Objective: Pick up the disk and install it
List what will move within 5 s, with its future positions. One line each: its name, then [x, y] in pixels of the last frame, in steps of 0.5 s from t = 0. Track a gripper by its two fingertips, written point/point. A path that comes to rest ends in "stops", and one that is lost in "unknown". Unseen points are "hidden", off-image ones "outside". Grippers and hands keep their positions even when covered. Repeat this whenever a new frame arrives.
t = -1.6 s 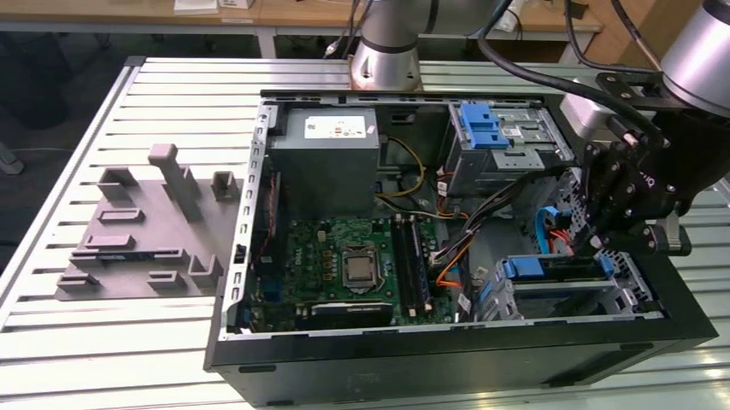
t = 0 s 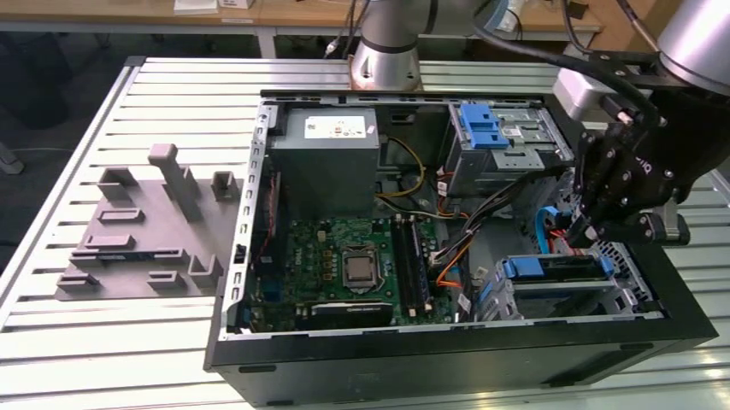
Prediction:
gripper: [577, 239]/[578, 240] [570, 239]/[570, 239] [570, 235]/[570, 235] [573, 228]/[573, 229] [573, 222]/[573, 222] [568, 214]/[568, 214] [564, 206]/[564, 208] [560, 204]/[564, 210] [557, 204]/[563, 216] [555, 207]/[560, 219] [553, 211]/[558, 222]

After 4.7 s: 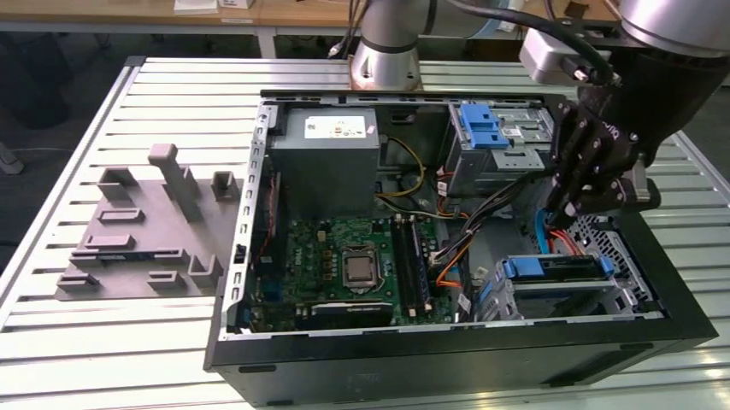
gripper: [554, 209]/[559, 221] [554, 214]/[556, 219] [552, 212]/[554, 217] [552, 219]/[554, 224] [553, 222]/[555, 227] [552, 225]/[554, 230] [552, 236]/[554, 241] [553, 239]/[554, 245] [554, 243]/[556, 249] stops

